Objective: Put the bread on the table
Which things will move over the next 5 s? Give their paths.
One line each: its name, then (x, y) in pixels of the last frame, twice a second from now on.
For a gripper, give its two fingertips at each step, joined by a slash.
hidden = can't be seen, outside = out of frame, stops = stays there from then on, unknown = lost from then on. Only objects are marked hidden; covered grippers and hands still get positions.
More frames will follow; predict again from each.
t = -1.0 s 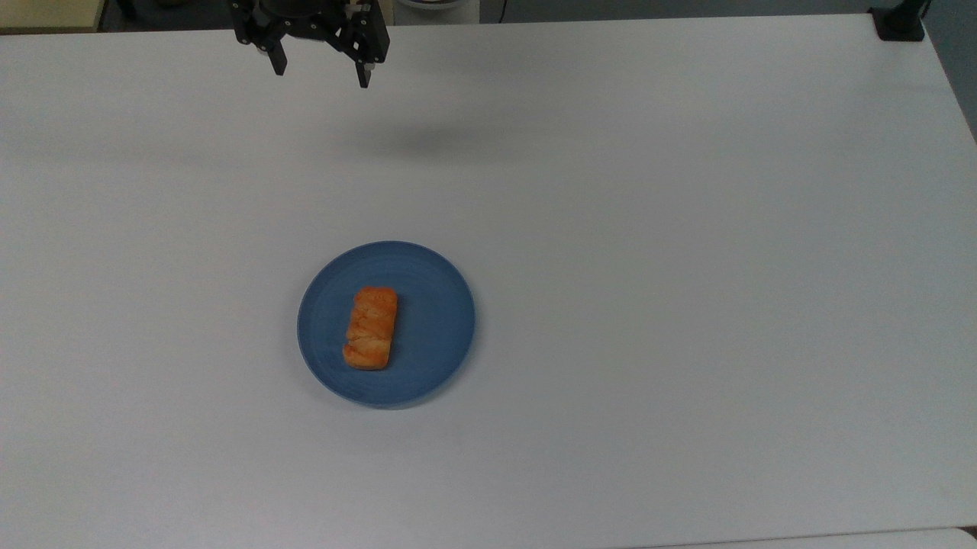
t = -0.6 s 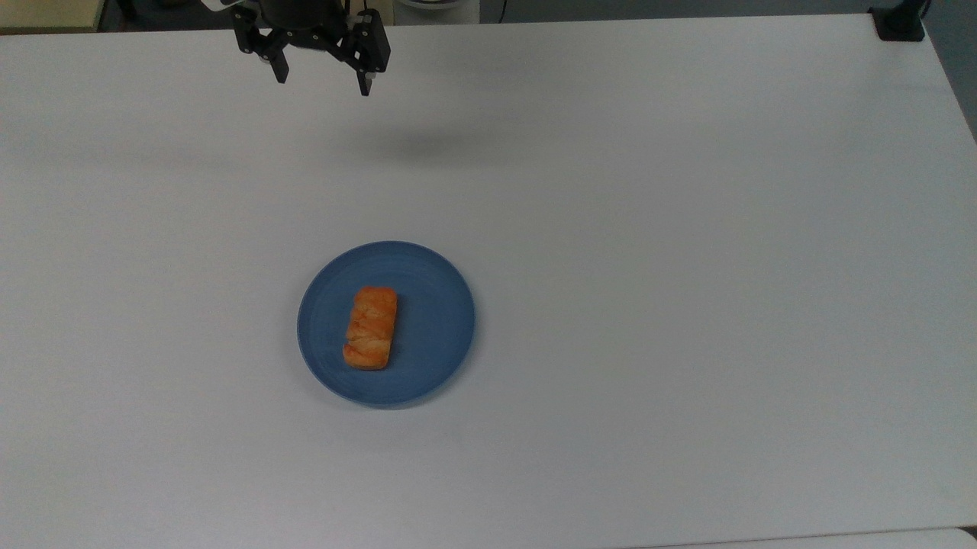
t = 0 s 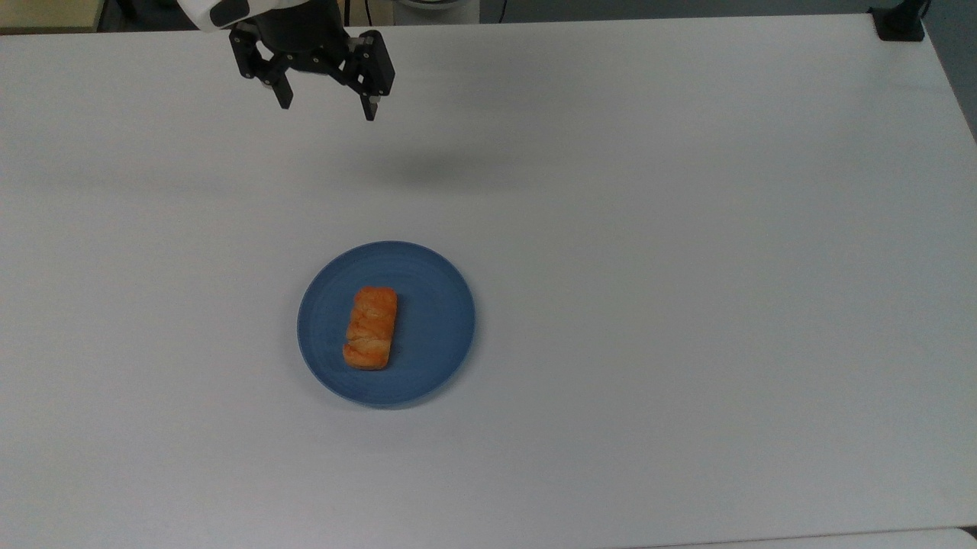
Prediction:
golden bread roll: (371, 328) (371, 328) (371, 328) (371, 328) (373, 330) (375, 331) (363, 314) (338, 274) (194, 175) (108, 130) (87, 127)
gripper: (293, 109)/(369, 118) (290, 214)/(364, 230) (308, 284)/(377, 301) (338, 309)/(405, 323) (355, 322)/(403, 333) (373, 329)/(382, 331) (369, 329)/(376, 330) (337, 274)/(345, 275) (196, 174)/(204, 175) (113, 128)/(120, 130) (87, 130)/(93, 131)

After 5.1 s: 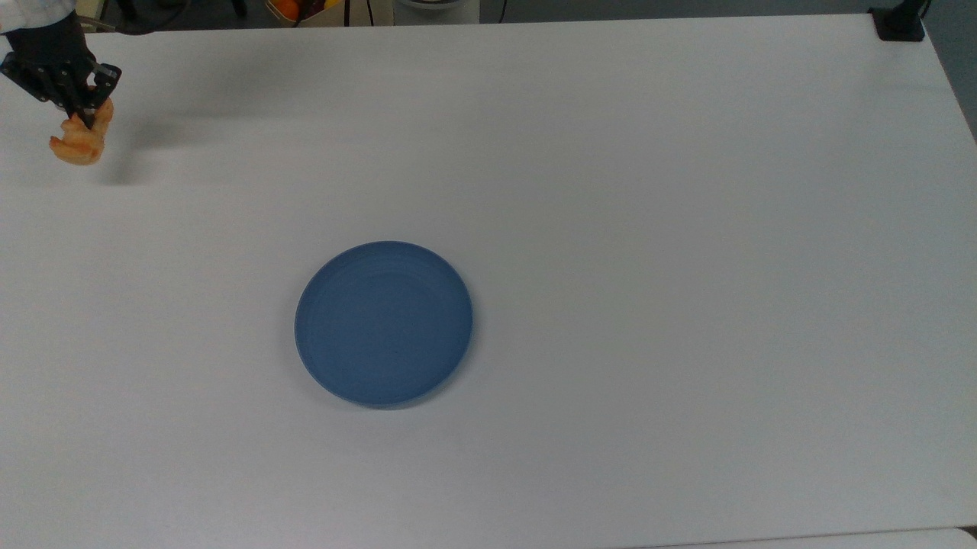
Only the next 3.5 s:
golden bread roll: (84, 127) (88, 139) (93, 152) stops
gripper: (86, 131)/(93, 132) (87, 144)/(94, 144) (90, 161)/(104, 161) (63, 155)/(125, 158) (57, 151)/(122, 156) (68, 146)/(133, 158) (225, 123)/(298, 135) (354, 118)/(431, 123)

